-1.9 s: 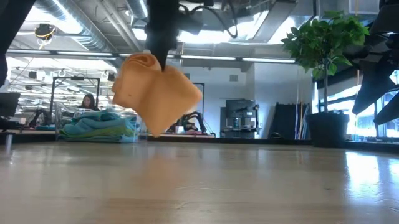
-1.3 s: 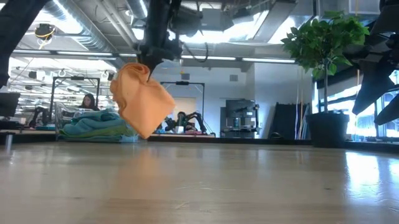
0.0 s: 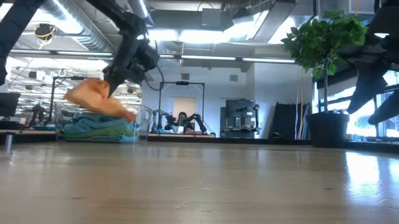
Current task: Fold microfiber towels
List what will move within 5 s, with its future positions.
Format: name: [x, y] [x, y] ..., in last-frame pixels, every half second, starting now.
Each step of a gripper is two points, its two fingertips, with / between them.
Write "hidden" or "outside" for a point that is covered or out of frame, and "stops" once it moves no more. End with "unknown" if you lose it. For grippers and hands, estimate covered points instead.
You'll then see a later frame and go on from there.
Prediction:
orange microfiber towel: [99, 100] [100, 107] [101, 110] [100, 110] [103, 110] [110, 111] [109, 113] [109, 116] [106, 115] [105, 114] [99, 115]
clear plastic bin: [102, 123] [102, 123] [102, 123] [102, 123] [105, 123] [110, 123] [110, 123] [112, 123] [107, 123] [105, 123] [102, 122]
stack of blue and green towels: [99, 128] [99, 128] [99, 128] [99, 128] [101, 129] [106, 129] [106, 129] [108, 130] [103, 130] [101, 129] [98, 130]
robot's left gripper: [107, 97]/[107, 97] [119, 107]/[119, 107] [99, 102]/[101, 104] [126, 99]/[128, 99] [125, 126]/[126, 128] [130, 115]/[130, 117] [109, 107]/[110, 110] [98, 122]/[98, 125] [106, 107]/[106, 111] [117, 108]/[117, 110] [111, 111]/[110, 113]
robot's right gripper: [376, 117]/[354, 108] [348, 115]/[331, 107] [339, 115]/[323, 107] [324, 114]/[310, 106] [323, 116]/[309, 108] [316, 125]/[302, 118] [316, 132]/[303, 124] [316, 133]/[302, 125] [303, 118]/[289, 111] [306, 121]/[292, 114] [311, 126]/[297, 120]

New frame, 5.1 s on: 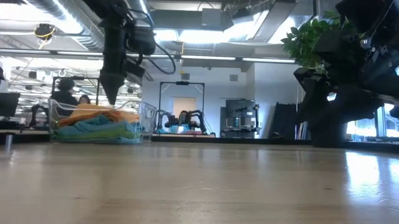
robot's left gripper: [113, 103]/[112, 106] [105, 113]/[106, 116] [105, 109]/[107, 113] [165, 87]/[170, 87] [137, 112]/[139, 116] [125, 116]/[126, 122] [148, 72]/[151, 75] [116, 70]/[116, 70] [81, 71]/[81, 71] [87, 71]/[87, 71] [111, 84]/[111, 84]
robot's right gripper: [311, 126]/[296, 119] [311, 126]/[297, 120] [312, 127]/[297, 121] [318, 134]/[303, 127] [324, 140]/[309, 132] [325, 142]/[311, 134] [311, 110]/[303, 107] [329, 87]/[322, 90] [340, 59]/[339, 59] [341, 57]/[340, 58] [335, 53]/[334, 53]

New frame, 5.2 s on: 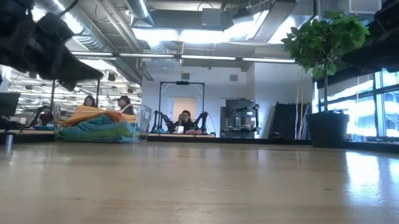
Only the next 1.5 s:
robot's left gripper: [103, 77]/[103, 77] [100, 46]/[100, 46] [102, 47]/[102, 47] [104, 50]/[104, 50]
robot's right gripper: [345, 52]/[345, 52] outside [333, 33]/[333, 33] [326, 33]/[326, 33]

